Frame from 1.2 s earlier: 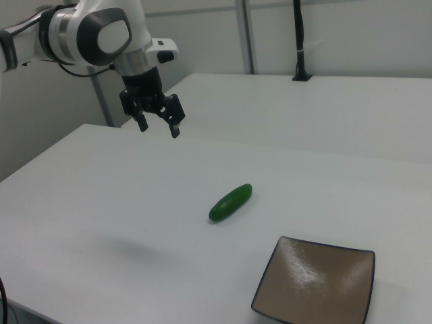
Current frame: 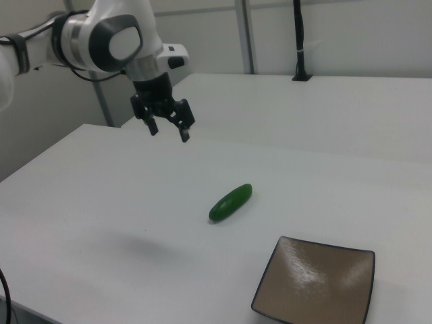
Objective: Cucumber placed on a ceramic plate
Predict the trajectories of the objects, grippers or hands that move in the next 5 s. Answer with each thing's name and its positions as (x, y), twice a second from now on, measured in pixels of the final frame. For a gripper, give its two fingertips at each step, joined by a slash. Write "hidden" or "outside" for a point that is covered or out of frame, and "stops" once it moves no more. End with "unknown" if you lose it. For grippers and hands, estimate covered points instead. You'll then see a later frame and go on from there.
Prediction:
green cucumber: (231, 202) (231, 202) (231, 202) (231, 202) (231, 202) (231, 202) (230, 201) (226, 180) (220, 163) (209, 154) (239, 189)
gripper: (186, 140)/(157, 134) (218, 147)/(191, 140) (235, 170)/(209, 163) (245, 192)/(220, 184) (247, 205)/(222, 197) (244, 208)/(222, 200) (238, 205)/(227, 201) (239, 189)/(227, 185) (229, 164)/(215, 159) (218, 158)/(202, 154) (244, 184)/(224, 181)

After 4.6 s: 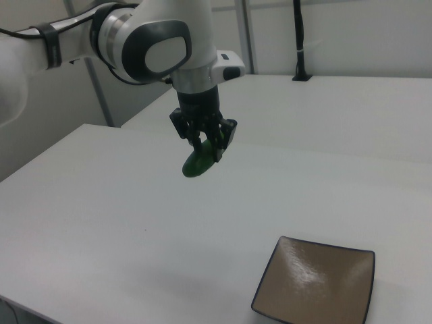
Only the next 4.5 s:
green cucumber: (207, 153) (245, 195) (282, 237) (319, 278) (322, 290) (322, 289) (322, 288) (324, 289) stops
gripper: (218, 160)/(201, 156) (251, 191)/(230, 188) (306, 242)/(283, 239) (333, 281)/(311, 277) (338, 287)/(306, 282) (340, 256)/(295, 251) (274, 176)/(233, 169) (201, 143)/(168, 133) (161, 137)/(131, 129) (171, 140)/(141, 133)

